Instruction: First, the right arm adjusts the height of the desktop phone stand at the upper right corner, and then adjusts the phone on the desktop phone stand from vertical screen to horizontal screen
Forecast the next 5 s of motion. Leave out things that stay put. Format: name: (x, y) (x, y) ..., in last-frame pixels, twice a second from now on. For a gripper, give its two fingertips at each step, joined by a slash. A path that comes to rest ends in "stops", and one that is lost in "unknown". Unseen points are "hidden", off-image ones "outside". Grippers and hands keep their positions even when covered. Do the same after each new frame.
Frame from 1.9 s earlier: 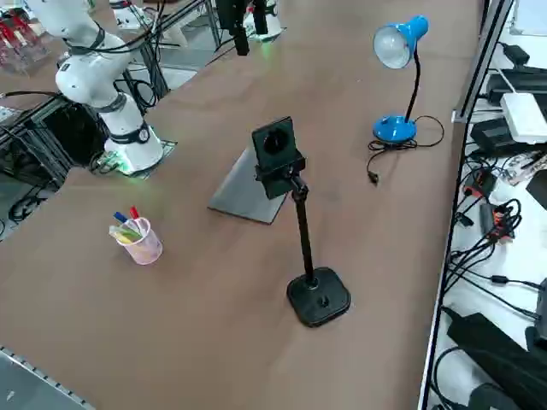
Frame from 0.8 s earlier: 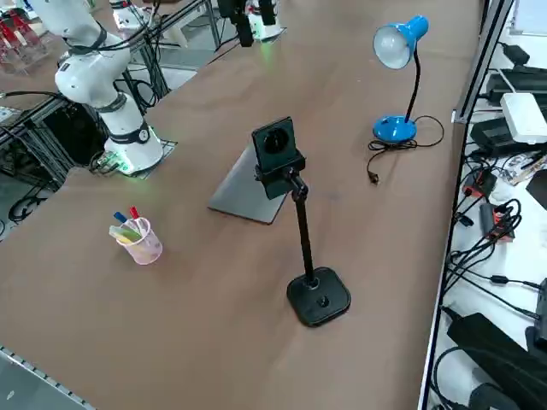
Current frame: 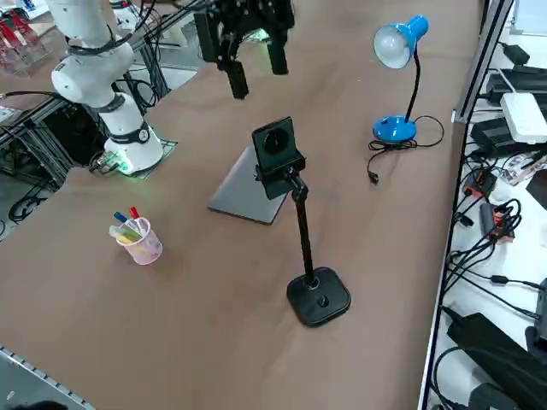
dark green smartphone: (277, 158) (277, 158) (277, 158) (277, 158) (277, 158) (277, 158) (277, 160) (278, 166) (281, 177) (283, 185) (284, 193)
black desktop phone stand: (305, 243) (305, 243) (305, 243) (305, 243) (305, 243) (305, 243) (305, 243) (306, 246) (306, 251) (307, 255) (308, 258)
gripper: (241, 97)/(281, 75) (272, 135)/(311, 110) (280, 158)/(317, 137) (276, 186)/(310, 169) (279, 190)/(311, 176) (282, 192)/(310, 180) (288, 193)/(305, 185) (291, 196)/(305, 190) (293, 206)/(307, 201) (294, 220)/(307, 215) (295, 231)/(308, 226)

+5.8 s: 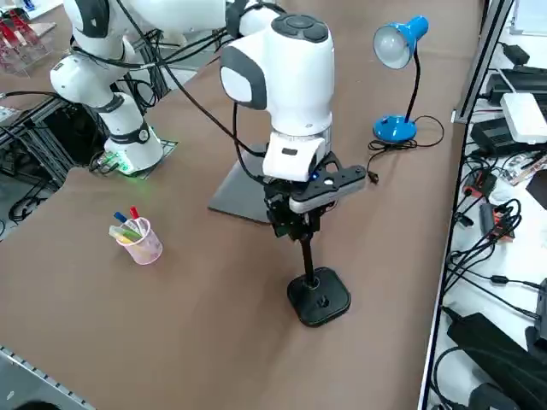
gripper: (295, 237)/(312, 231) (287, 237)/(323, 217) (302, 212)/(330, 185) (335, 172)/(350, 149) (340, 173)/(338, 153) (329, 215)/(315, 196) (318, 223)/(298, 206) (316, 227)/(293, 211) (309, 230)/(288, 215) (300, 231)/(284, 219) (295, 233)/(282, 222)

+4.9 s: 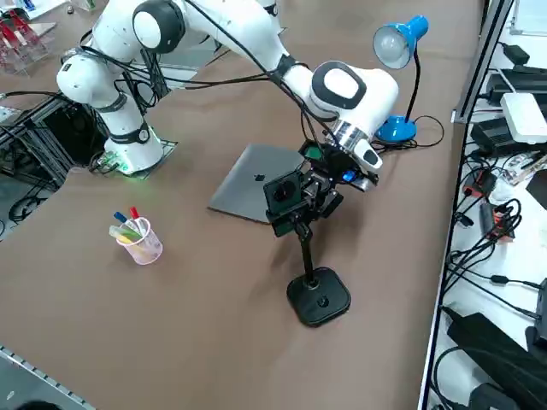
gripper: (296, 233)/(282, 221) (293, 232)/(284, 225) (293, 228)/(289, 224) (299, 224)/(295, 221) (301, 222)/(297, 218) (305, 217)/(301, 213) (312, 215)/(309, 211) (315, 211)/(312, 207) (317, 206)/(314, 202) (318, 203)/(315, 199) (319, 200)/(316, 196)

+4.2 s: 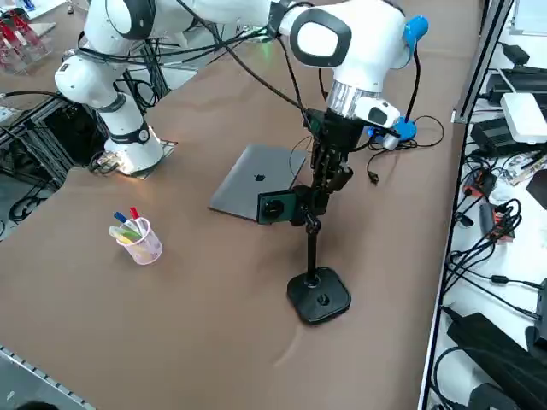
gripper: (317, 205)/(314, 201) (319, 201)/(316, 197) (319, 200)/(316, 195) (324, 190)/(317, 180) (331, 177)/(315, 158) (327, 151)/(318, 131) (312, 103)/(313, 80) (288, 70)/(295, 48) (260, 53)/(270, 34) (230, 54)/(244, 35) (226, 56)/(242, 37)

